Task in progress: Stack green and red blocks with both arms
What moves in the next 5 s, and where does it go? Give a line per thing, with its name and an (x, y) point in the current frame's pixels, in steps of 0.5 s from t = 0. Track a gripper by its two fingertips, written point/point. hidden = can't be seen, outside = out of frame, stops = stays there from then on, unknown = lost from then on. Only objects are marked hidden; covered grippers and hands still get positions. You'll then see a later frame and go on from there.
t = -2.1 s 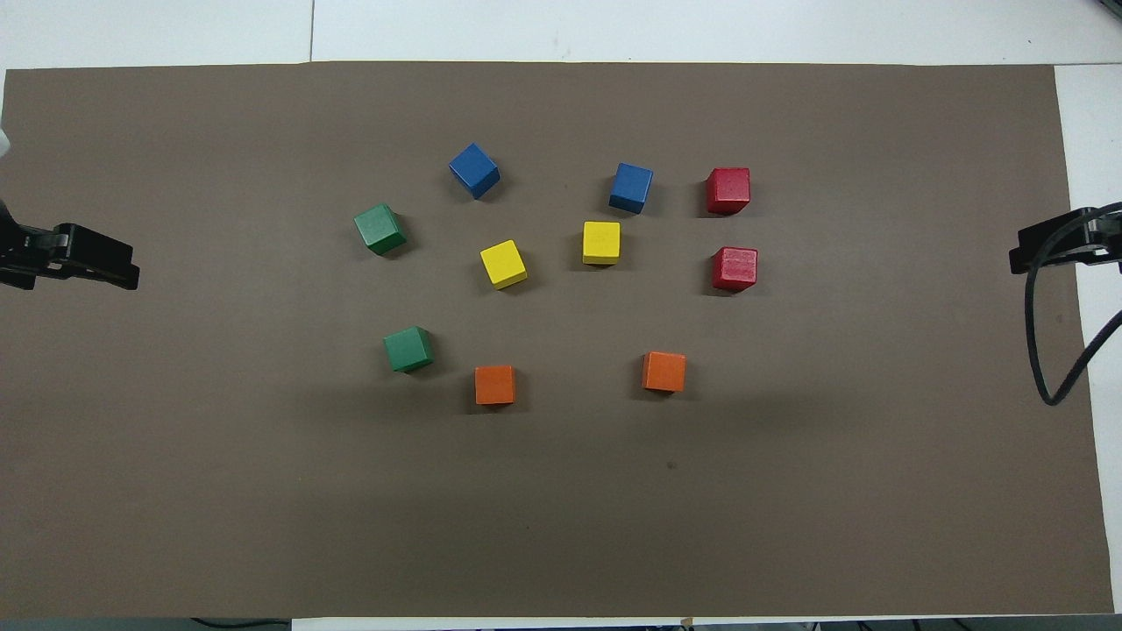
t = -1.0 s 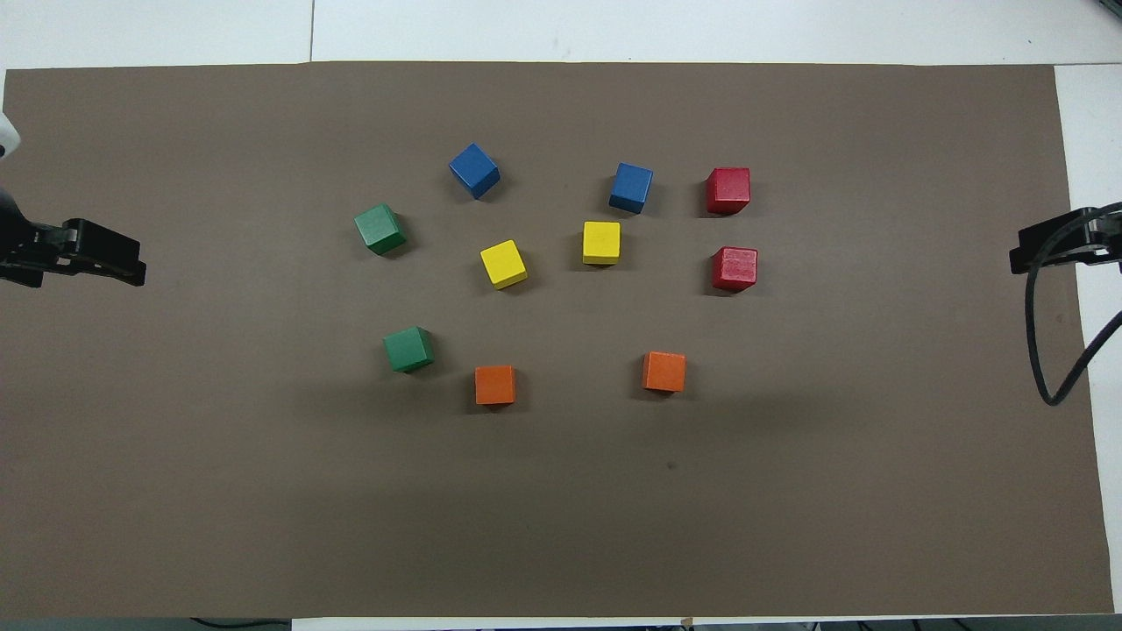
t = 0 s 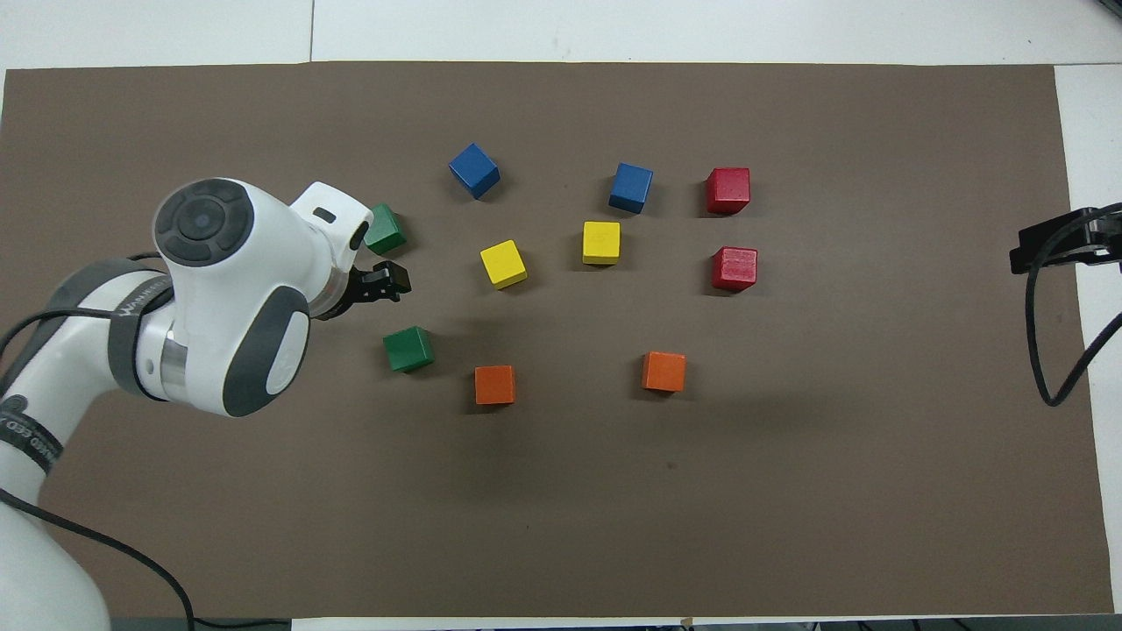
green block: (409, 349) (409, 349) (409, 349) (404, 352) (295, 308) (213, 270) (216, 263) (216, 263) hidden (216, 263) hidden
red block: (735, 268) (735, 268) (735, 268) (735, 268) (735, 268) hidden (735, 268) (735, 268) (744, 267) (821, 263) (837, 280)
robot's left gripper: (392, 292)/(327, 310) (412, 311)/(351, 330) (439, 326)/(380, 346) (424, 341)/(391, 353) (294, 299)/(257, 304) (244, 263)/(209, 266) (235, 260)/(200, 262) (239, 240)/(177, 245) (358, 200)/(298, 222) (388, 195)/(332, 221) (404, 206)/(350, 233)
robot's right gripper: outside/(1020, 262) (1077, 273)/(984, 272) (876, 287)/(799, 282) (784, 280)/(720, 268) (778, 280)/(716, 266) (765, 281)/(705, 269) (767, 279)/(707, 267) (752, 275)/(717, 265) (757, 276)/(723, 267) (851, 265)/(813, 261) (847, 277)/(811, 277)

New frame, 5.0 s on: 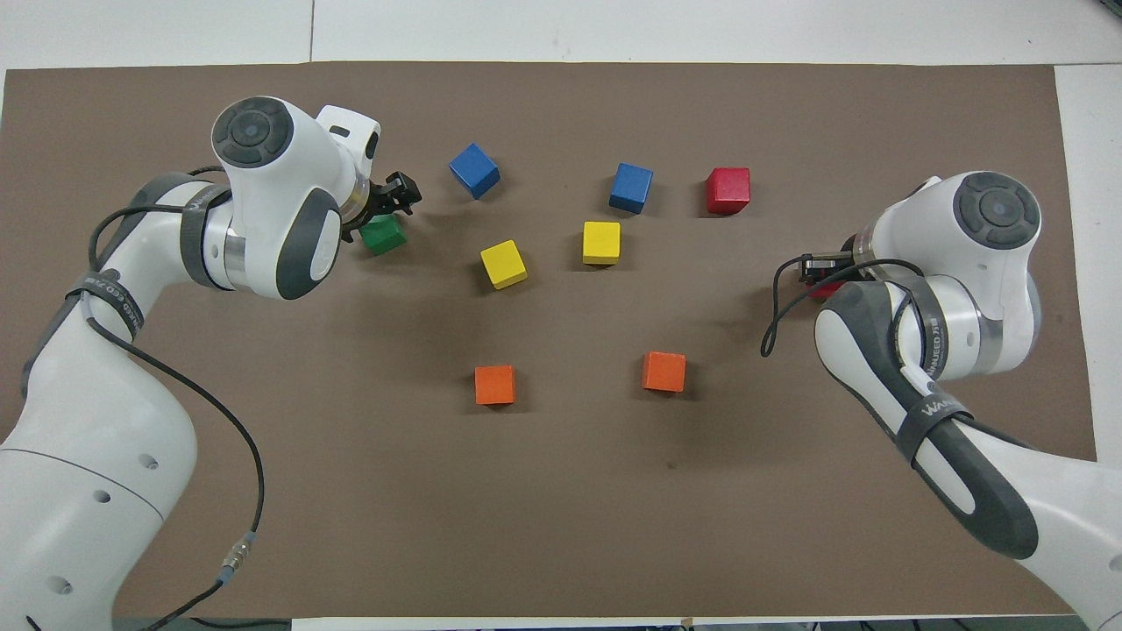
green block: (380, 228) (344, 232) (220, 237) (193, 249) stops
red block: (728, 189) (728, 189) (728, 189) (728, 189) (728, 189) hidden hidden hidden hidden hidden (831, 226)
robot's left gripper: (403, 206)/(349, 232) (375, 222)/(342, 236) (238, 227)/(199, 233) (214, 243)/(178, 244) (208, 241)/(171, 241) (205, 246)/(169, 246) (207, 247)/(171, 248) (217, 247)/(155, 248) (172, 254)/(103, 255) (112, 291)/(29, 291) (119, 300)/(33, 303)
robot's right gripper: (847, 277)/(811, 276) (858, 275)/(822, 276) (865, 275)/(829, 276) (878, 271)/(815, 272) (830, 226)/(761, 219) (780, 209)/(717, 201) (764, 192)/(702, 190) (761, 186)/(700, 186) (745, 183)/(710, 183) (760, 191)/(724, 192) (864, 217)/(825, 225)

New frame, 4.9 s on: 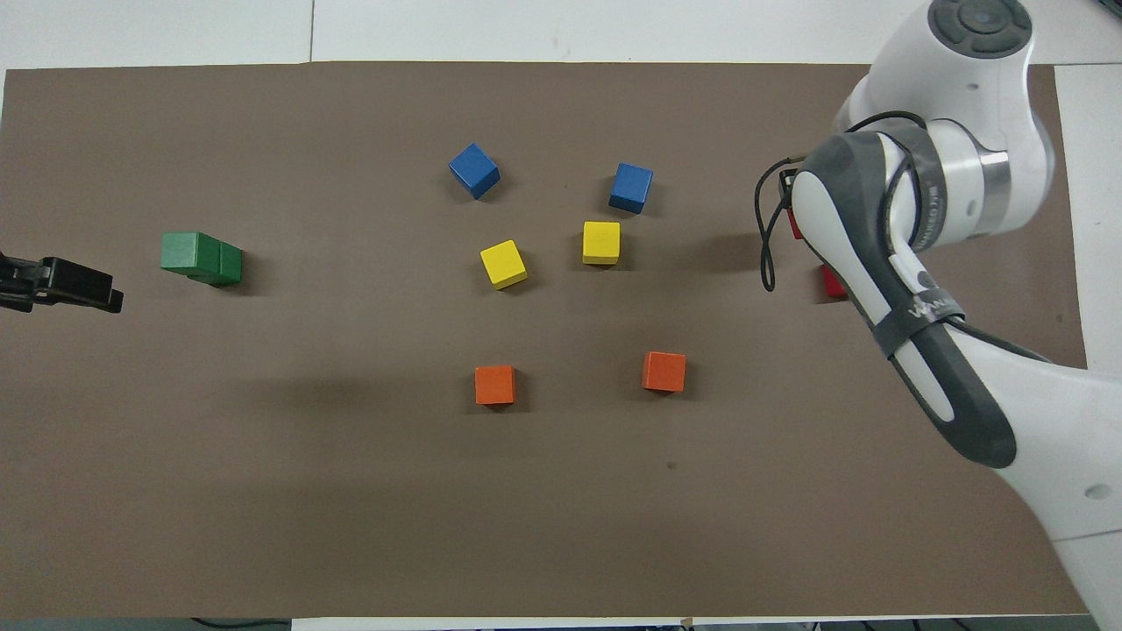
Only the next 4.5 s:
red block: (815, 216) (880, 257) (869, 262) stops
robot's left gripper: (111, 301)/(27, 302) (125, 301)/(38, 305) (126, 312)/(38, 314) (143, 309)/(52, 310) (139, 306)/(48, 308) (137, 283)/(46, 285) stops
robot's right gripper: (841, 203)/(801, 209) (895, 248)/(857, 257) (888, 245)/(850, 254) (884, 246)/(846, 253) (889, 249)/(841, 256) (941, 238)/(867, 243) (1025, 253)/(935, 258) (1093, 306)/(993, 309) (1108, 296)/(1007, 297) (1112, 276)/(1010, 277)

